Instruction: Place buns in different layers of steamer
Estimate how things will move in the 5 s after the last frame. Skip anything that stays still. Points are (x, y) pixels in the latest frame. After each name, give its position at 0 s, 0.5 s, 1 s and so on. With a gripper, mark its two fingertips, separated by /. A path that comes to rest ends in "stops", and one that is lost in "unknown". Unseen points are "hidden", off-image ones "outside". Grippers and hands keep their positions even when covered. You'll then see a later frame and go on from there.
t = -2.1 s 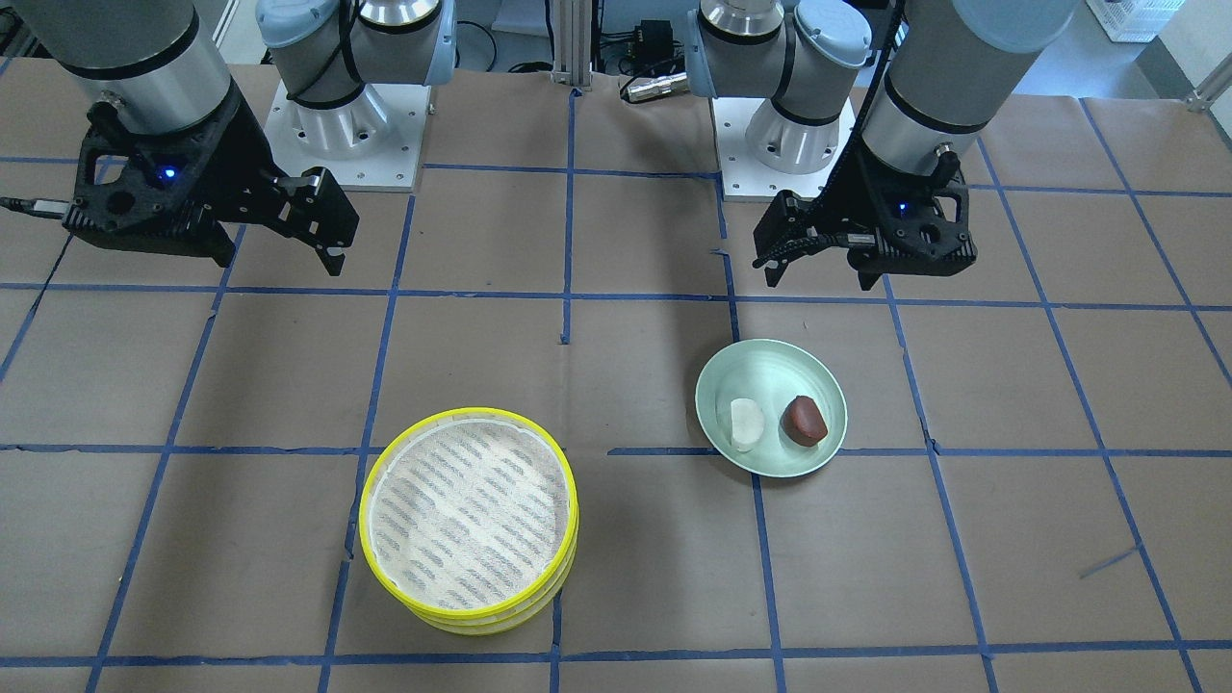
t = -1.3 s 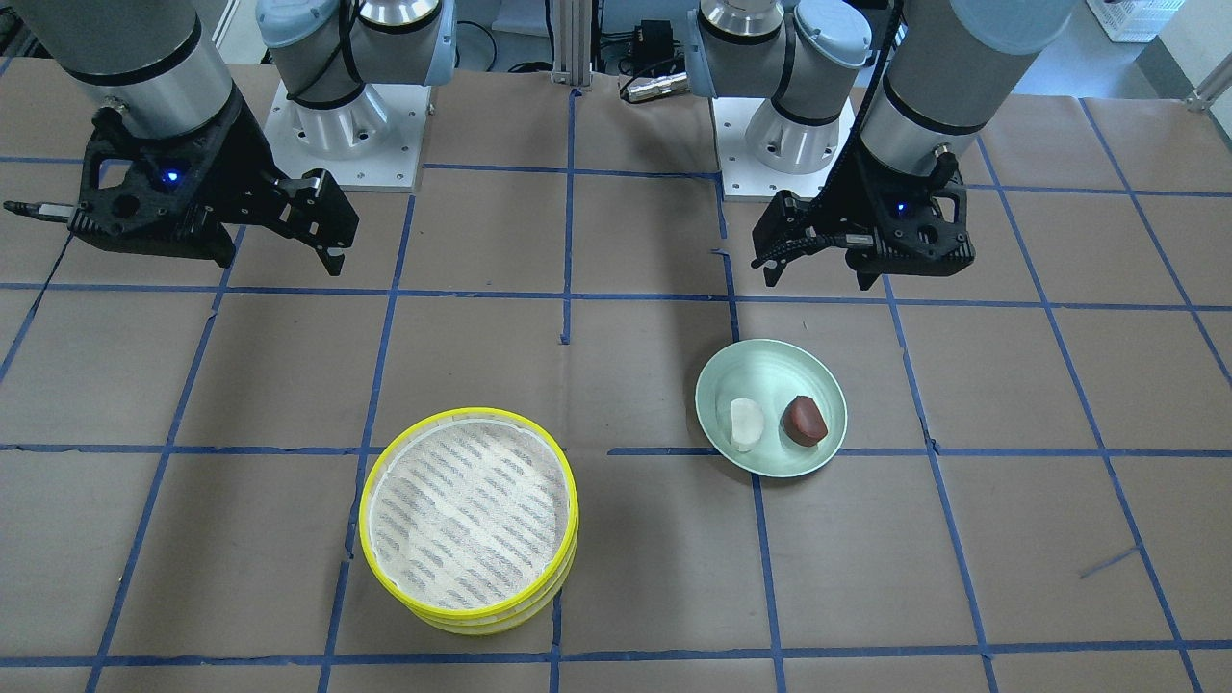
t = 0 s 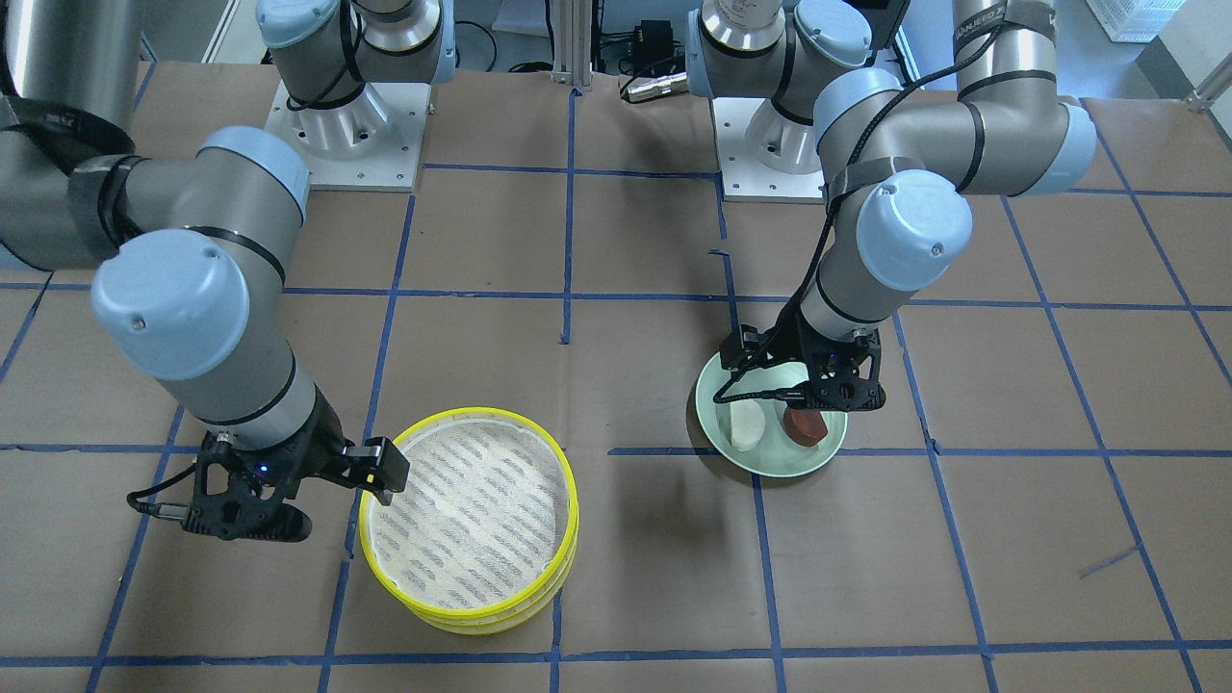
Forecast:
yellow-rimmed steamer layer: (470, 516) (470, 518) (470, 520) (460, 520) (392, 511) (324, 501) (239, 494) (141, 490) (127, 489) stops
white bun: (745, 422) (745, 422) (745, 422) (743, 419) (725, 399) (708, 380) (642, 397) (540, 442) (519, 461) (512, 476) (504, 491)
robot's left gripper: (805, 373)/(735, 373) (793, 382)/(726, 381) (782, 418)/(719, 418) (760, 423)/(729, 424) (743, 417)/(736, 417) (726, 377)/(719, 378) (657, 357)/(651, 357) (544, 422)/(539, 422) (507, 478)/(501, 478) (487, 484)/(463, 481) (512, 483)/(438, 472)
robot's right gripper: (383, 492)/(297, 486) (401, 512)/(321, 501) (395, 514)/(346, 507) (379, 510)/(368, 508) (370, 500)/(362, 499) (284, 477)/(276, 476) (93, 480)/(84, 480) (17, 484)/(8, 485) stops

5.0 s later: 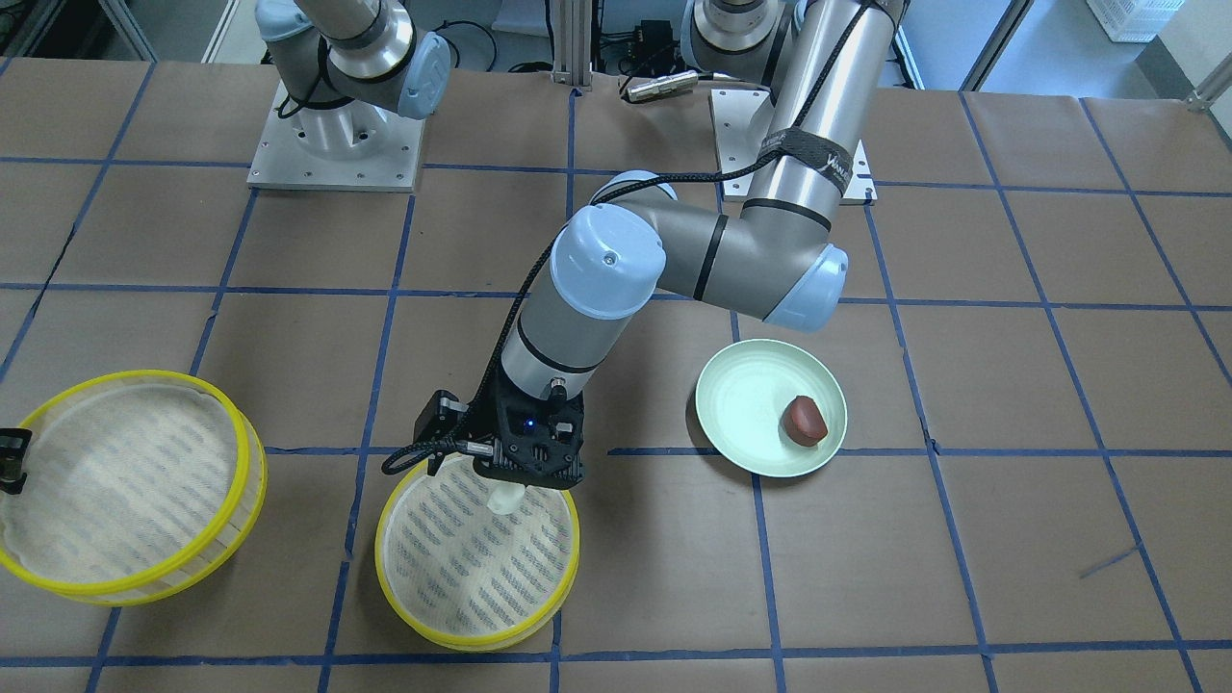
yellow-rimmed steamer layer: (127, 489) (145, 493) (162, 497) (244, 508) (351, 521) (458, 533) (474, 532) stops
white bun: (504, 491) (484, 502) (464, 513) hidden hidden hidden hidden hidden hidden hidden hidden
brown bun: (805, 420) (805, 420) (805, 420) (805, 420) (805, 420) (805, 420) hidden hidden hidden (703, 399) (678, 393)
robot's left gripper: (512, 483)/(438, 472) (516, 482)/(435, 473) (576, 490)/(496, 474) (741, 442)/(668, 430) (817, 416)/(748, 404) (829, 423)/(762, 414) (813, 425)/(770, 420) (795, 426)/(790, 426) (749, 415)/(745, 415) (699, 394)/(695, 394) (682, 393)/(678, 394)
robot's right gripper: (16, 484)/(7, 484) (17, 483)/(8, 483) (29, 484)/(20, 484) (207, 494)/(199, 493) (366, 492)/(358, 490) (383, 503)/(376, 500) stops

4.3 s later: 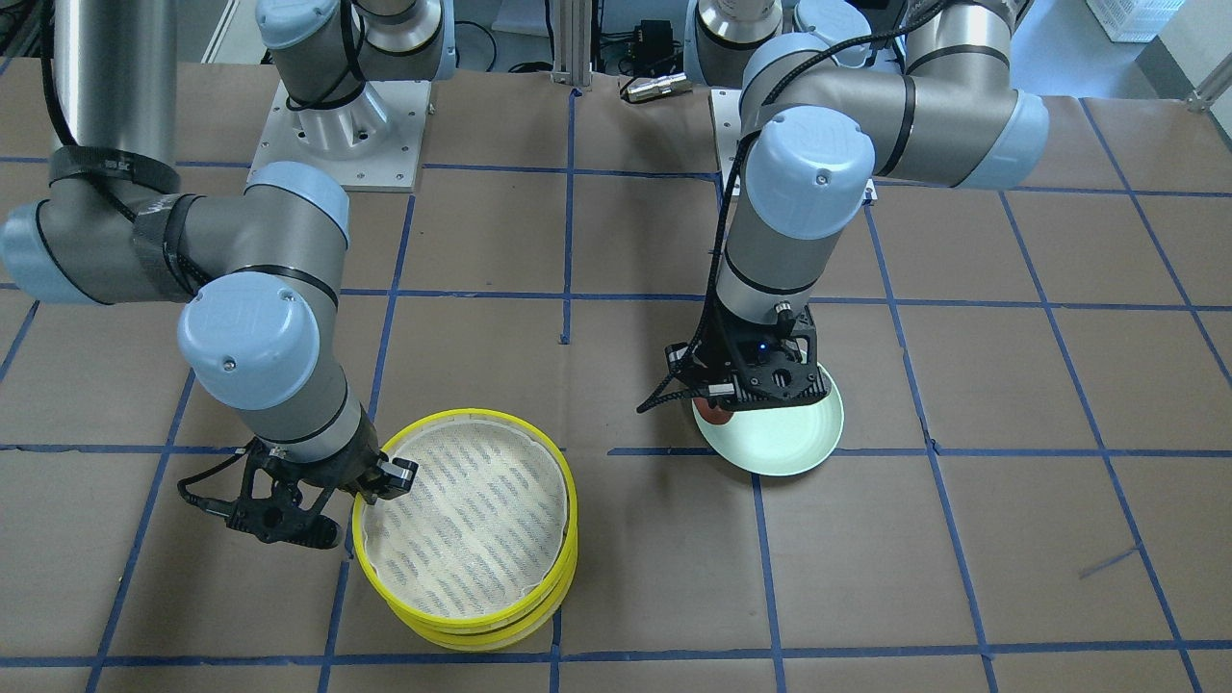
brown bun: (714, 402) (689, 396) (664, 389) (619, 385) (566, 382) (521, 385) (516, 422) (511, 459) stops
robot's left gripper: (717, 401)/(713, 402) (685, 392)/(681, 393) (672, 390)/(667, 390) (646, 379)/(642, 379) (597, 364)/(593, 364) (518, 386)/(514, 386) (491, 441)/(469, 442) (529, 442)/(441, 441) (725, 422)/(635, 411) (822, 280)/(738, 270) (842, 249)/(759, 241)
robot's right gripper: (373, 493)/(365, 491) (372, 499)/(364, 497) (376, 502)/(368, 500) (384, 503)/(354, 497) (336, 465)/(256, 446) (305, 274)/(207, 256) (346, 253)/(251, 241) (341, 261)/(245, 248) (338, 272)/(240, 260) (334, 282)/(235, 271) (336, 288)/(236, 278)

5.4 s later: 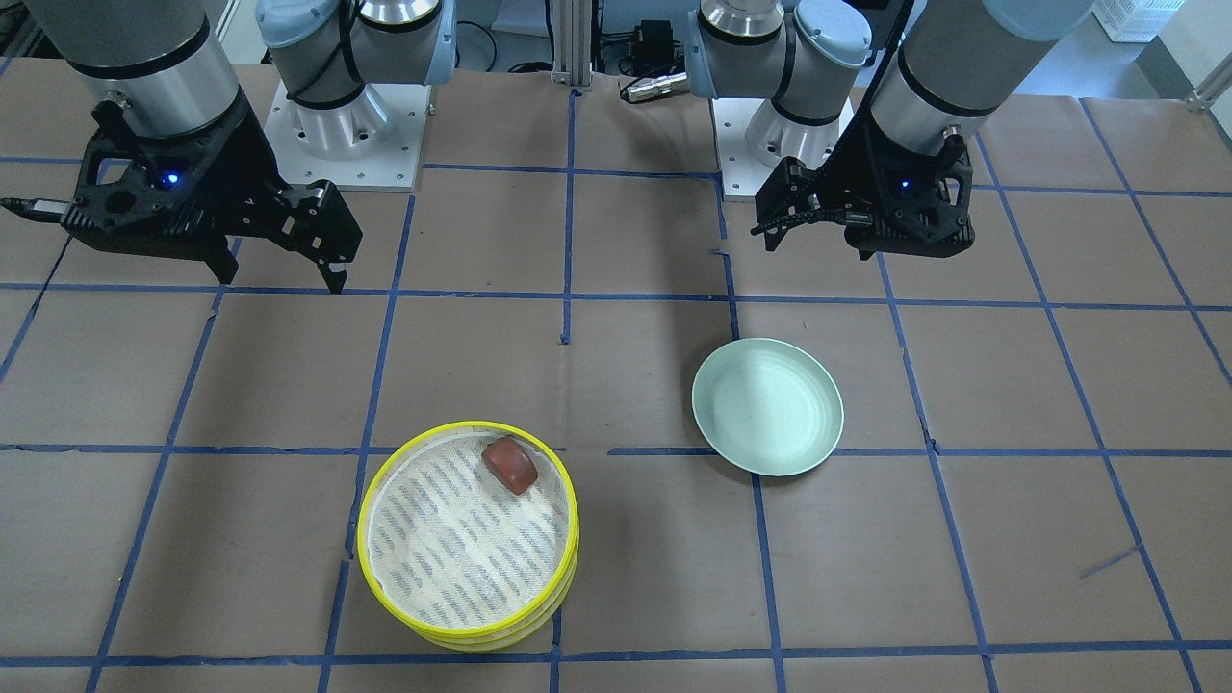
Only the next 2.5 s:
robot's left gripper: (854, 254)/(770, 246) (861, 260)/(776, 254) (900, 253)/(811, 254) stops
robot's right gripper: (337, 287)/(237, 277) (338, 289)/(237, 280) (340, 294)/(238, 286) (342, 295)/(241, 287) (351, 299)/(251, 292) (370, 299)/(270, 294)

